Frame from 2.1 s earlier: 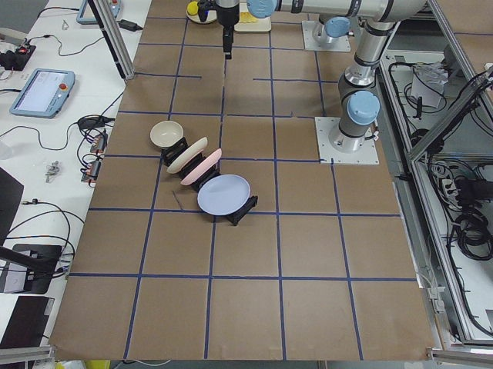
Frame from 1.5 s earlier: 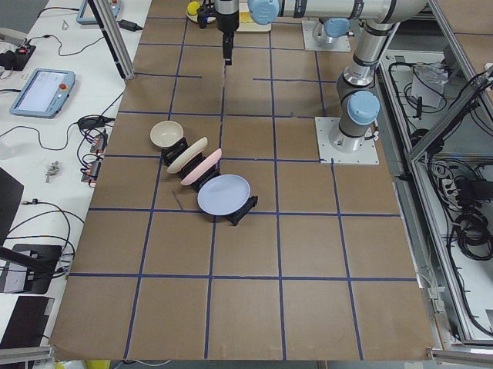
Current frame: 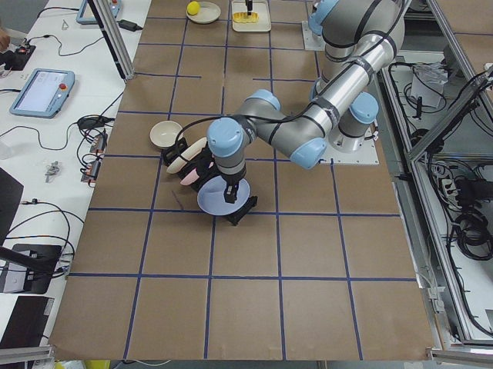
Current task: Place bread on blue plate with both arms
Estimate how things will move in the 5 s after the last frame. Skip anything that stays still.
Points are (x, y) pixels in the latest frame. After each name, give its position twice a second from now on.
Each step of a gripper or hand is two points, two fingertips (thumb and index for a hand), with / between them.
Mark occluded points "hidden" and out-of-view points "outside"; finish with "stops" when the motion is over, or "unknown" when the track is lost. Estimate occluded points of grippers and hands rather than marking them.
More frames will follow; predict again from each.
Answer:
blue plate: (223, 194) (223, 194) (223, 194) (223, 194) (225, 194) (233, 187) (241, 179) (241, 149) (240, 117) (238, 90) (235, 66)
human hand: (5, 46)/(8, 44) (9, 47)/(14, 45) (13, 48)/(19, 45) (16, 48)/(24, 46) (11, 45)/(18, 43) outside outside outside outside outside outside
robot's left gripper: (235, 198)/(240, 173) (225, 218)/(231, 194) (222, 219)/(227, 199) (219, 214)/(222, 206) (217, 211)/(218, 209) (214, 207)/(214, 206) (223, 197)/(223, 196) (234, 173)/(234, 172) (224, 125)/(224, 124) (221, 89)/(221, 88) (223, 76)/(224, 76)
robot's right gripper: (249, 15)/(247, 6) (247, 21)/(245, 13) (247, 22)/(246, 17) (246, 15)/(245, 13) outside outside outside outside outside stops

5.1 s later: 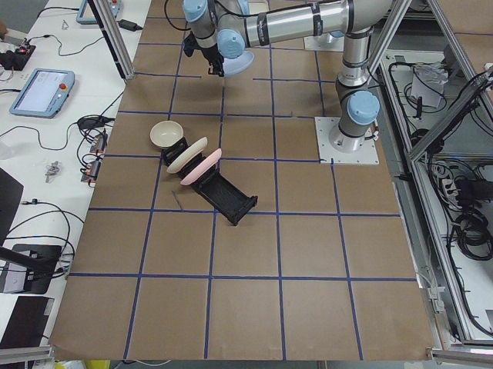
blue plate: (235, 63) (228, 63) (221, 64) (221, 69) (220, 74) stops
yellow bread: hidden hidden hidden hidden (230, 39) (226, 44) (220, 52) (215, 61) (215, 69) stops
robot's left gripper: (223, 76)/(223, 76) (218, 75)/(218, 74) (214, 76)/(214, 75) (207, 77)/(210, 64) (217, 69)/(222, 54) (226, 60)/(231, 46) (225, 58)/(229, 43) stops
robot's right gripper: outside (237, 0)/outside (237, 2)/(237, 1) (236, 14)/(236, 12) (232, 34)/(233, 33) (227, 51)/(227, 49) (218, 63)/(218, 61) (216, 66)/(216, 64) (219, 70)/(219, 64) (221, 77)/(221, 67) (218, 75)/(219, 63)

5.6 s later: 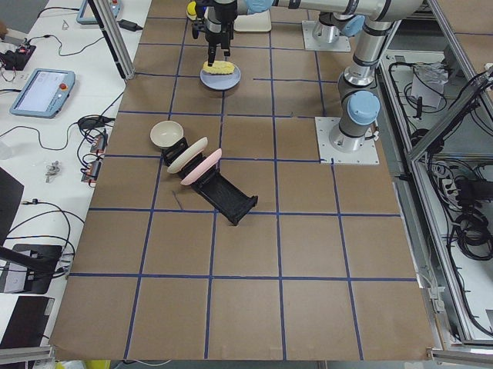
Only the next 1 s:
robot's right gripper: (210, 67)/(211, 55) (201, 24)/(203, 10) outside

